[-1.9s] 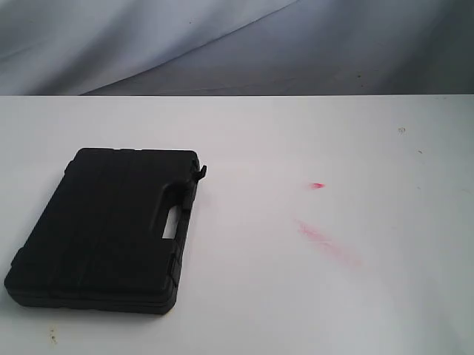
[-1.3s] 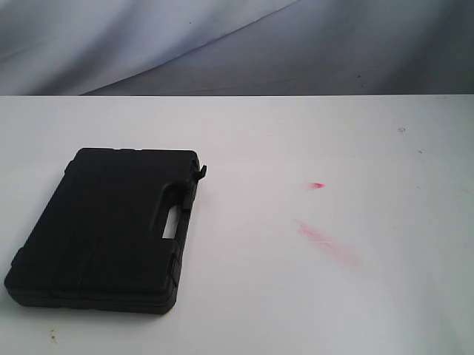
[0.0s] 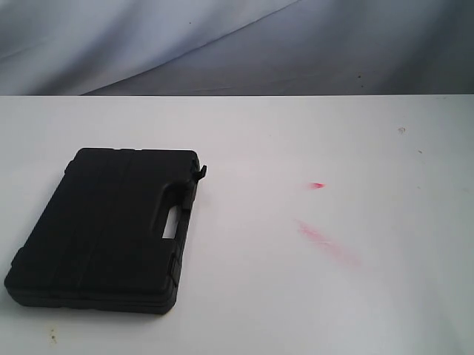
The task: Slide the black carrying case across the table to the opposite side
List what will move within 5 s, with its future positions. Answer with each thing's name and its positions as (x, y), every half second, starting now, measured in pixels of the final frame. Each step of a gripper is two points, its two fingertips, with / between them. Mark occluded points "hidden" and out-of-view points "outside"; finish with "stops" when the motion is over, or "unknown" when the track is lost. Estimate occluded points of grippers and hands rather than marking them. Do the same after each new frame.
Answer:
robot's left gripper: outside outside outside outside (63, 168)/(63, 168) (138, 163)/(138, 163) (160, 187)/(160, 187) (185, 203)/(185, 203) (183, 201)/(202, 203) (171, 218)/(204, 222) (173, 221)/(200, 224)

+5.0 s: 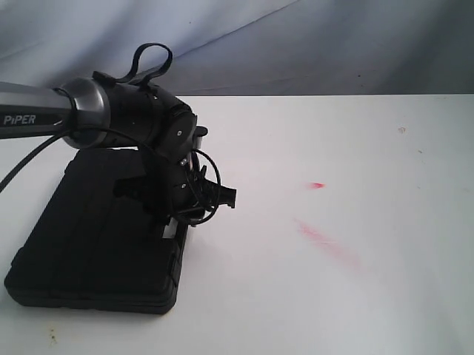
black carrying case: (104, 231) (104, 231) (104, 231) (107, 231) (117, 228) (165, 225) (200, 222) (211, 219) (213, 218) stops
robot's left gripper: (173, 221)/(200, 224) (182, 226)/(209, 227) (183, 225)/(208, 225) (186, 224)/(196, 224) (194, 219)/(204, 218) (244, 216)/(254, 216) (271, 215)/(282, 214) (280, 212)/(291, 212) (280, 212)/(291, 211) (282, 209)/(292, 208) (281, 208)/(292, 207)

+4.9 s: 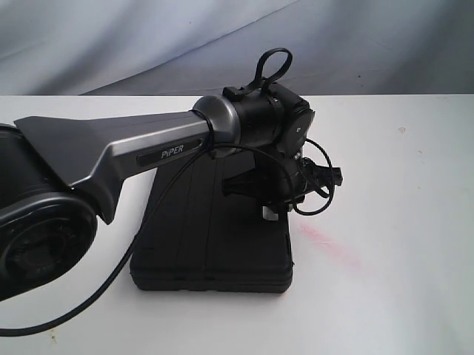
robot's left gripper: (282, 208)/(292, 207) (277, 199)/(298, 198) (266, 182)/(288, 186) (288, 125)/(288, 125) (348, 119)/(348, 119) (295, 91)/(295, 91) (238, 75)/(238, 75) (21, 42)/(21, 42) outside stops

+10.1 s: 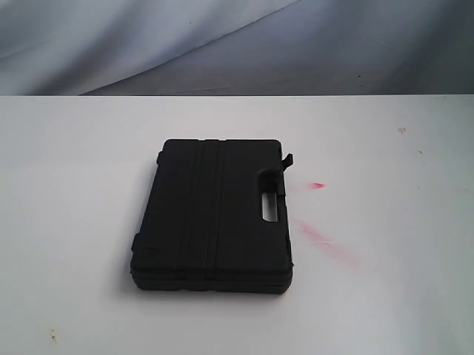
robot's right gripper: outside outside outside outside (360, 135)/(360, 135) (368, 177)/(368, 177) (347, 195)/(347, 195) (295, 188)/(295, 188) (282, 190)/(282, 190) (265, 191)/(287, 190) (269, 207)/(291, 206)

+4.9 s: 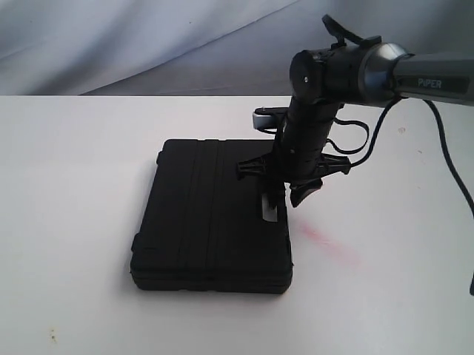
black carrying case: (215, 216) (215, 216) (232, 219) (266, 219) (308, 218) (338, 217) (358, 215) (365, 214) stops
robot's right gripper: (269, 206)/(291, 204) (270, 208)/(288, 207) (283, 206)/(294, 204) (316, 204)/(327, 202) (359, 207)/(370, 206) (386, 207)/(398, 206) (411, 206)/(422, 206) (414, 206)/(426, 205) (414, 206)/(426, 205) (413, 202)/(430, 202) (428, 121)/(444, 121)

